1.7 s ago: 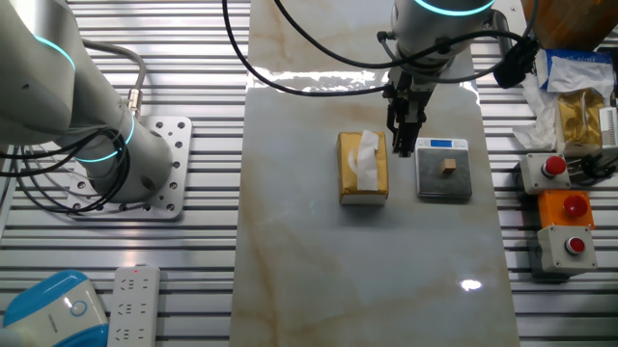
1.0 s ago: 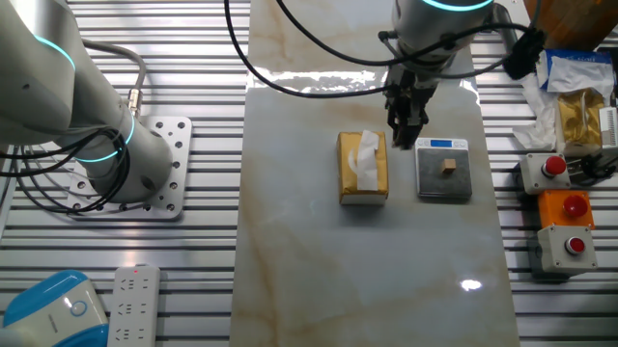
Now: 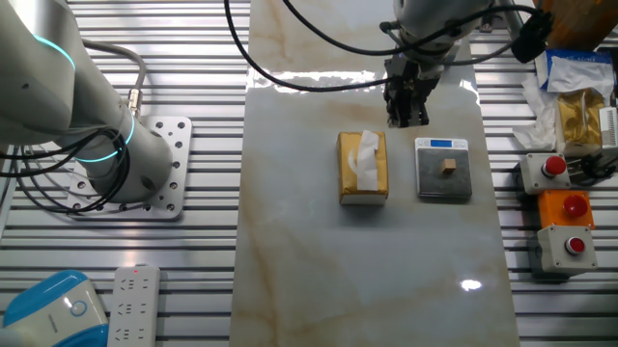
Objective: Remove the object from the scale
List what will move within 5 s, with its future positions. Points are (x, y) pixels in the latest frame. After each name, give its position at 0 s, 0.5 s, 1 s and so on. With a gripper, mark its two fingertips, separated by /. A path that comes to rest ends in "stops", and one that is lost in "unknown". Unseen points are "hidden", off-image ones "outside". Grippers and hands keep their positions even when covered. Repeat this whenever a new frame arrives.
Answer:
gripper: (394, 122)/(394, 122) (394, 122)/(394, 122) (398, 129)/(398, 129) (415, 154)/(415, 154) (427, 159)/(427, 159) (435, 164)/(435, 164) (442, 162)/(442, 162) (441, 162)/(443, 168) (442, 151)/(451, 177) (445, 156)/(451, 174) (446, 156)/(453, 173)

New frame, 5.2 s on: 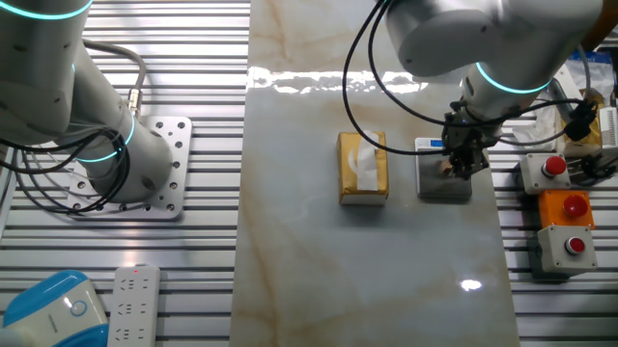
small wooden cube: (447, 168) (448, 167) (449, 166) (451, 165) (457, 160) (459, 151) (451, 147) (445, 136) (437, 117) (428, 97) (420, 83)
gripper: (448, 155)/(454, 172) (451, 158)/(454, 167) (451, 159)/(454, 166) (454, 158)/(457, 165) (459, 153)/(461, 160) (464, 141)/(466, 149) (455, 140)/(458, 148) (448, 134)/(451, 142) (441, 109)/(443, 116) (432, 91)/(433, 98) (423, 75)/(424, 82)

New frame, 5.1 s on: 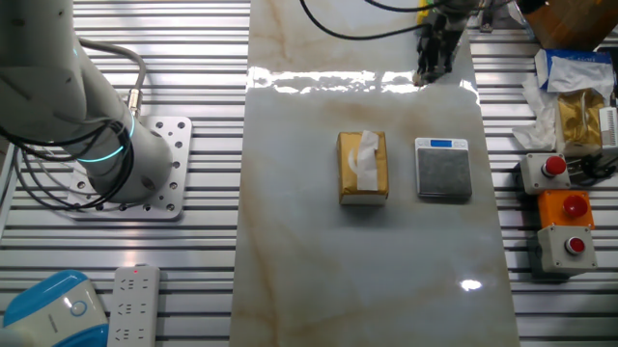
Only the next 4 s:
small wooden cube: (418, 80) (415, 86) (412, 95) (413, 102) stops
gripper: (423, 75)/(424, 82) (418, 78)/(419, 85) (415, 88)/(415, 95) (415, 88)/(415, 95) (414, 84)/(416, 99) (416, 79)/(418, 94) (420, 77)/(422, 88) (425, 84)/(426, 92) (433, 98)/(434, 105)

